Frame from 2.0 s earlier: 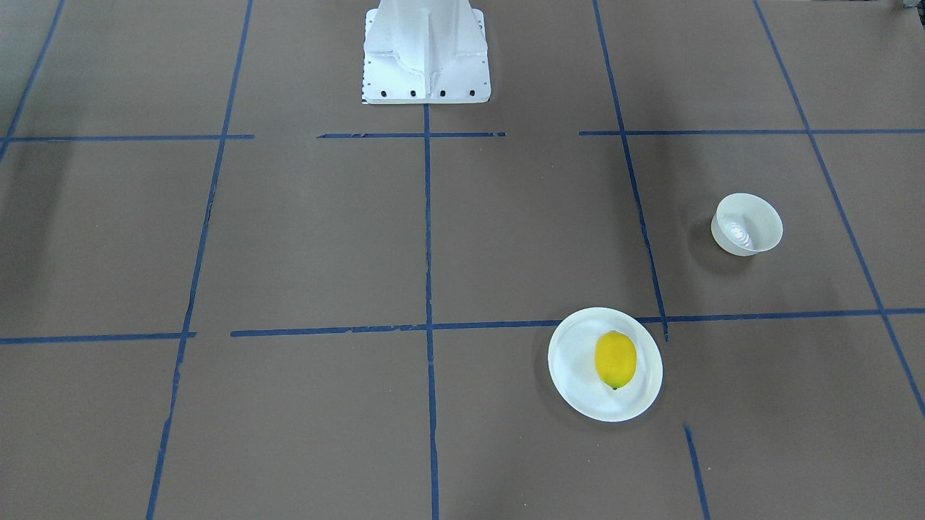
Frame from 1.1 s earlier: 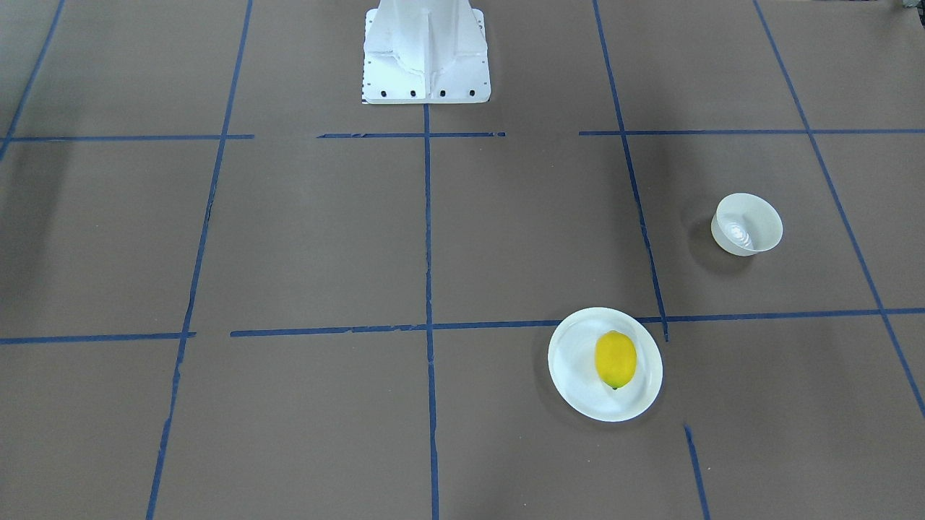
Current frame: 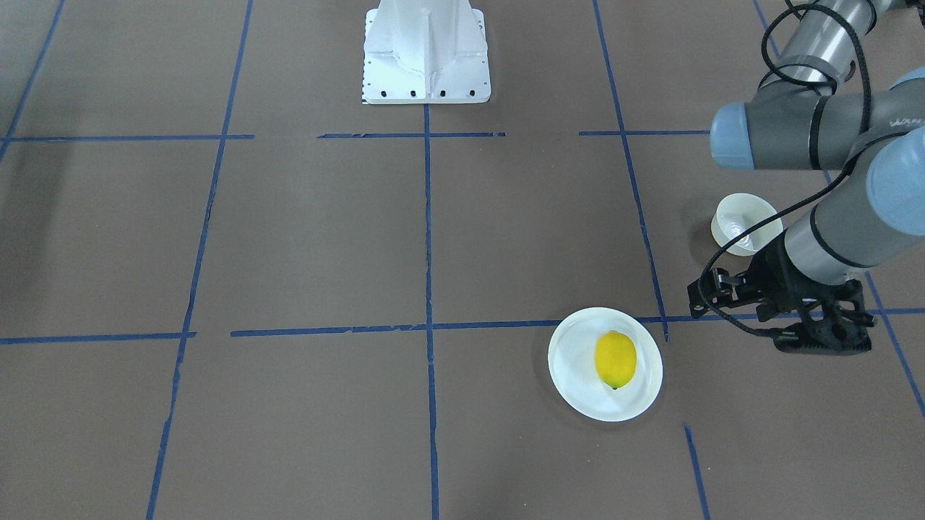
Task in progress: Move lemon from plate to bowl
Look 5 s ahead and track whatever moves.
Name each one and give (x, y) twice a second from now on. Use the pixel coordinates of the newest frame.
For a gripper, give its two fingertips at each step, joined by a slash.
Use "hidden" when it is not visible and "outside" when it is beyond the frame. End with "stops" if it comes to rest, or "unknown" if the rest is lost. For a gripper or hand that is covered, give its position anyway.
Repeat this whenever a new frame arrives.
yellow lemon: (616, 360) (616, 360) (616, 360) (616, 360) (625, 357) (644, 352) (663, 348) (699, 307) (749, 233) (761, 217) (765, 211)
robot's left gripper: (758, 316)/(696, 312) (701, 360)/(643, 358) (660, 368)/(605, 366) (644, 365)/(591, 363) (636, 366)/(585, 363) (636, 373)/(600, 370) (670, 363)/(633, 361) (719, 285)/(681, 284) (775, 222)/(740, 222) (781, 214)/(749, 216) (770, 216)/(739, 218)

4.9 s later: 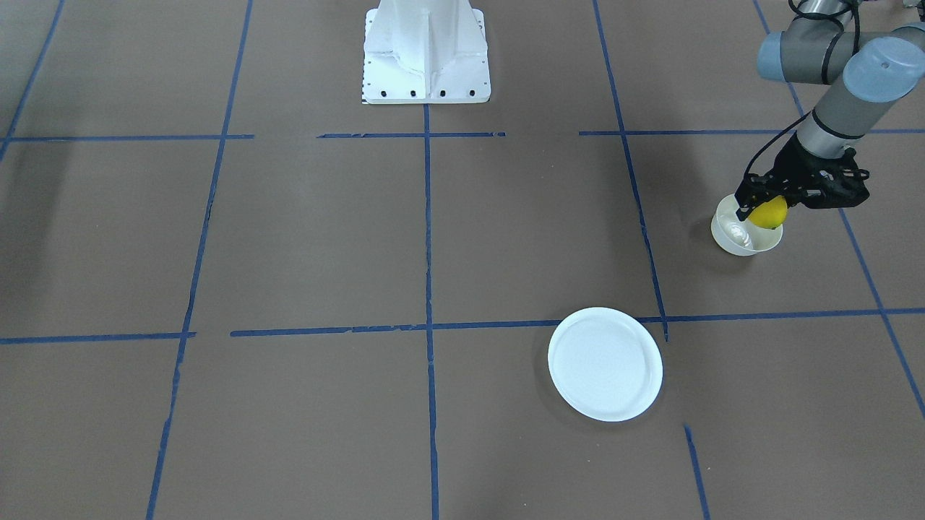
yellow lemon: (767, 209) (759, 215) (751, 221) stops
robot's left gripper: (772, 216)/(741, 218) (776, 215)/(734, 217) (782, 213)/(736, 209) (853, 215)/(800, 204) outside/(873, 191) outside outside outside stops

